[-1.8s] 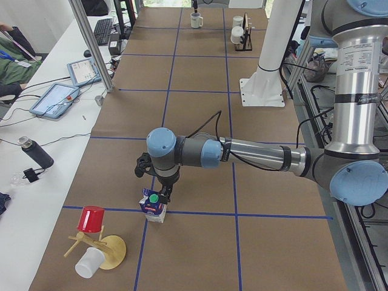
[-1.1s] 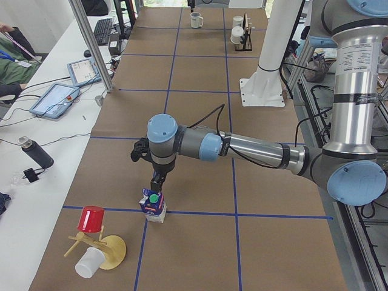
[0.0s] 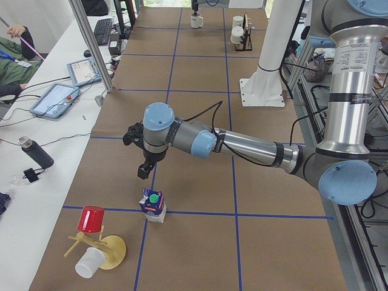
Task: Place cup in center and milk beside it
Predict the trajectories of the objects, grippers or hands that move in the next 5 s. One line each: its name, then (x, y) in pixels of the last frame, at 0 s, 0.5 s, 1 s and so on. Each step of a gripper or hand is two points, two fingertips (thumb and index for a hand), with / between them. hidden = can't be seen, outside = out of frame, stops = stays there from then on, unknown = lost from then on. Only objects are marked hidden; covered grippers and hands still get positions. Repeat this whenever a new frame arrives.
white mug: (196, 21) (194, 20) (193, 19) (192, 18) (180, 24) (176, 40) (184, 59) (197, 74) (199, 80) (198, 85) (198, 86)
right gripper: (195, 16)/(195, 15) (194, 16)/(194, 14) (193, 16)/(193, 14) (192, 16)/(192, 14) (182, 22)/(182, 20) (179, 39)/(179, 35) (186, 58)/(186, 54) (199, 73)/(199, 69) (201, 80)/(200, 76) (201, 85)/(200, 80) (198, 84)/(198, 81)
seated person's hand: (10, 28)/(7, 32) (10, 25)/(6, 28) (9, 23)/(4, 25) (9, 21)/(3, 21) (8, 20)/(3, 20) (7, 21)/(2, 21) (6, 21)/(1, 21) (6, 21)/(1, 20) (6, 19)/(1, 19) (5, 18)/(1, 18) (6, 28)/(9, 30)

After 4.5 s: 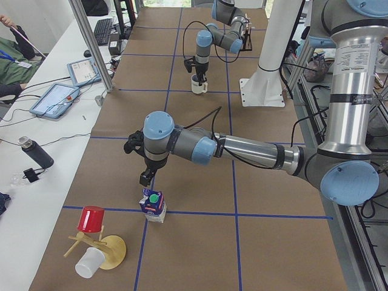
left gripper: (144, 186)/(147, 182) (144, 186)/(147, 182) (143, 185)/(146, 182) (142, 184)/(145, 181) (142, 185)/(145, 182) (140, 195)/(144, 191) (139, 205)/(143, 201) (139, 214)/(142, 210) (141, 213)/(145, 208) (144, 212)/(148, 206) (147, 208)/(151, 201)
right gripper: (201, 85)/(200, 81) (198, 84)/(198, 81) (193, 60)/(193, 57) (188, 32)/(188, 30) (184, 9)/(184, 7) outside outside outside outside outside outside
seated person's hand: (5, 18)/(1, 18) (6, 29)/(10, 31) (5, 30)/(10, 33) (4, 30)/(8, 32) (4, 30)/(7, 32) (5, 30)/(9, 33) (6, 30)/(11, 33) (7, 30)/(12, 33) (7, 29)/(11, 32) (6, 27)/(11, 30) (6, 25)/(10, 29)

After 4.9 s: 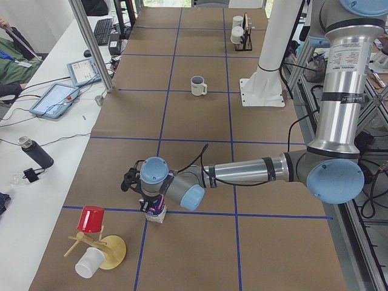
blue and white milk carton: (154, 206) (155, 178) (156, 150) (167, 130) (179, 112) (192, 94) (196, 90) (197, 90) stops
left gripper: (146, 212)/(151, 204) (150, 180)/(153, 173) (154, 148)/(156, 142) (165, 126)/(166, 121) (178, 107)/(179, 102) (191, 87)/(191, 83) (194, 83)/(194, 79) (194, 83)/(194, 79) (195, 83)/(195, 79) (181, 97)/(181, 93) (168, 133)/(169, 129)

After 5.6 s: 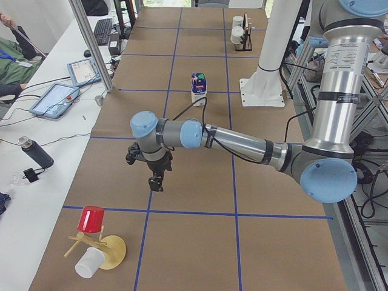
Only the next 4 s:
left gripper: (156, 191)/(157, 187) (162, 200)/(163, 196) (168, 208)/(169, 204) (167, 207)/(168, 202) (168, 206)/(169, 201) (173, 210)/(174, 205) (175, 212)/(177, 207) stops
seated person's hand: (10, 22)/(15, 27) (8, 23)/(13, 27) (6, 23)/(11, 27) (4, 23)/(8, 27) (3, 23)/(6, 27) (4, 23)/(7, 27) (5, 22)/(8, 26) (5, 21)/(9, 24) (6, 19)/(10, 23)

